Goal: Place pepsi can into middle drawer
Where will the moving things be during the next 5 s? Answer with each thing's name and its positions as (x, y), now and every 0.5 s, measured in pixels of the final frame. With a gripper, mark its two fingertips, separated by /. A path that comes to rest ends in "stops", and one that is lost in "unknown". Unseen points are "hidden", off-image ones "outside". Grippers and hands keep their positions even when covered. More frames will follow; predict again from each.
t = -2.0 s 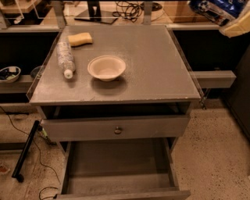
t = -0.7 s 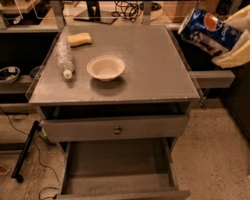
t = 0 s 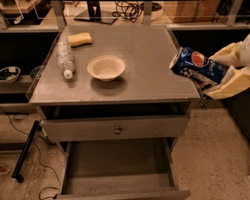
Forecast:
blue pepsi can: (200, 68) (196, 76) (183, 94) (171, 109) (167, 115) (160, 126) (154, 136) (151, 138) (145, 142) (142, 144) (138, 149)
robot gripper with yellow fingers: (204, 92)/(205, 64) (200, 99)/(201, 71) (188, 116)/(188, 89) (178, 131)/(176, 104) (173, 136)/(172, 110) (166, 146)/(165, 121) (160, 155)/(159, 131) (157, 156)/(155, 134) (150, 159)/(149, 137) (148, 162)/(147, 140) (144, 166)/(143, 145)

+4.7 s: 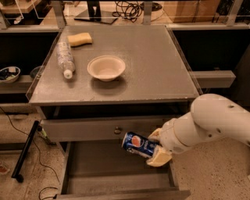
blue pepsi can: (141, 145) (137, 151) (133, 156) (130, 158) (128, 159) (125, 162) (122, 163) (121, 165) (119, 167) (118, 170) (117, 171)
robot gripper with yellow fingers: (147, 163)/(146, 141) (142, 167)/(141, 147) (138, 171)/(137, 152) (136, 173)/(135, 155) (134, 175)/(133, 157) (130, 176)/(130, 159) (128, 178)/(128, 161) (126, 179)/(126, 163) (125, 181)/(125, 165) (124, 183)/(123, 167) (122, 184)/(122, 169)

